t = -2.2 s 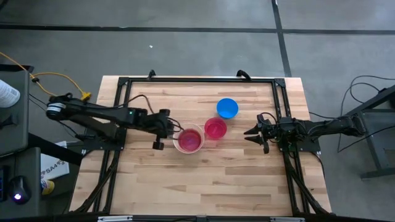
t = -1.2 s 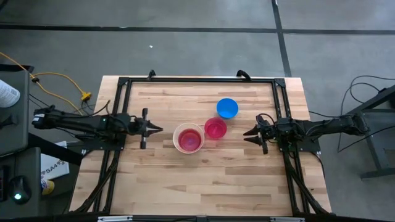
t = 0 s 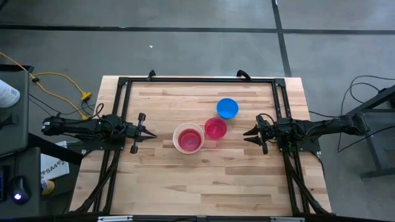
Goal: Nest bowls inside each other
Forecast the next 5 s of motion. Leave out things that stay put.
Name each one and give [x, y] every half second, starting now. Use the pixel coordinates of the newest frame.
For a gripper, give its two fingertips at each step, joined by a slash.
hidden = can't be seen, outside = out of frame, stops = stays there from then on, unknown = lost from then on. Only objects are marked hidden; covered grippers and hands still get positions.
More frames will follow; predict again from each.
robot's right gripper: [243, 139]/[243, 135] [243, 139]/[243, 135] [243, 139]/[243, 135] [243, 139]/[243, 135] [243, 139]/[243, 135] [243, 137]/[242, 133] [241, 128]/[241, 124] [232, 124]/[232, 120] [227, 120]/[228, 116] stops

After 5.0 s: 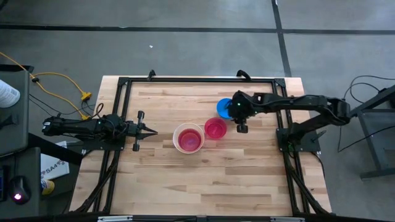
blue bowl: [227, 108] [227, 108] [227, 108] [227, 108] [227, 108] [227, 108] [228, 108] [229, 106] [231, 104] [223, 102] [215, 125]
robot's right gripper: [230, 120]/[230, 116] [230, 119]/[229, 115] [231, 119]/[231, 115] [230, 120]/[230, 116] [230, 120]/[229, 116] [230, 120]/[230, 116] [230, 118]/[230, 117] [231, 116]/[231, 116] [232, 114]/[232, 114] [226, 114]/[226, 113] [224, 133]/[224, 133]

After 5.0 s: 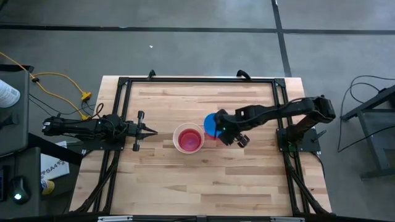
blue bowl: [215, 125] [204, 132] [192, 136] [189, 139] [186, 138] stops
robot's right gripper: [224, 133]/[224, 133] [214, 139]/[214, 139] [202, 143]/[202, 143] [199, 146]/[199, 146] [196, 145]/[196, 145] [196, 145]/[196, 145] [197, 147]/[197, 147] [197, 149]/[197, 149] [196, 148]/[196, 148] [196, 146]/[193, 144] [195, 144]/[192, 142]

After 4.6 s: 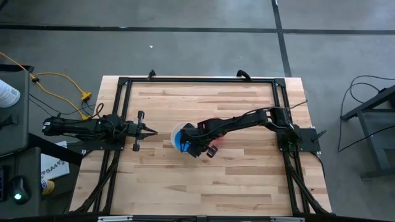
robot's right gripper: [196, 146]/[193, 144] [195, 145]/[192, 142] [197, 146]/[194, 143] [197, 137]/[196, 133] [204, 137]/[205, 133] [209, 137]/[210, 133] [209, 139]/[209, 135] [214, 141]/[214, 137] stops

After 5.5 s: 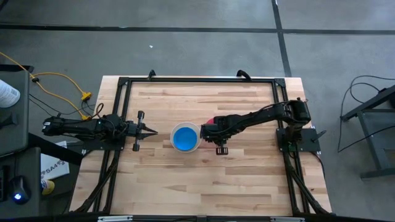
translucent pink bowl: [216, 128] [212, 127] [208, 125] [204, 124] [199, 127] [193, 131] [187, 134] [186, 135] [186, 137] stops
robot's right gripper: [216, 139]/[216, 139] [216, 139]/[216, 139] [213, 132]/[213, 132] [208, 135]/[208, 135] [206, 140]/[206, 140] [196, 141]/[196, 141] [195, 143]/[195, 143] [194, 145]/[194, 145] stops

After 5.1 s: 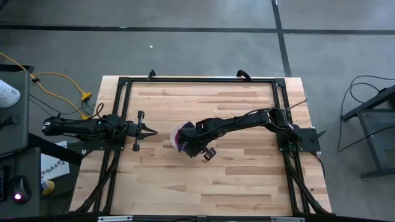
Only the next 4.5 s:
robot's right gripper: [194, 147]/[193, 146] [192, 147]/[191, 146] [193, 151]/[192, 150] [184, 142]/[184, 140] [184, 130]/[184, 129] [187, 124]/[187, 123] [190, 120]/[190, 118] [204, 116]/[204, 114] [211, 117]/[211, 115] [217, 118]/[217, 117]

